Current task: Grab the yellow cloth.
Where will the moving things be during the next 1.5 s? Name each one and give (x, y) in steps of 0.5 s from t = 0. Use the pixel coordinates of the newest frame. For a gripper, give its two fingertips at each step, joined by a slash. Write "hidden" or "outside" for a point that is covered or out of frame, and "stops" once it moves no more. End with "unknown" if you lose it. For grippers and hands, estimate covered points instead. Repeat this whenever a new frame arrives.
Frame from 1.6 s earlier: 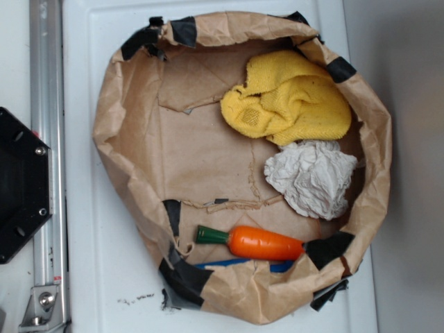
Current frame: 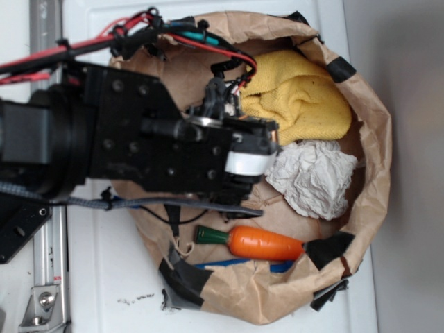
yellow cloth: (290, 99) (290, 99) (293, 99) (302, 106)
black robot gripper: (225, 110)/(222, 186) (253, 80)/(246, 153) (269, 75)/(262, 138) (270, 99)/(263, 128)

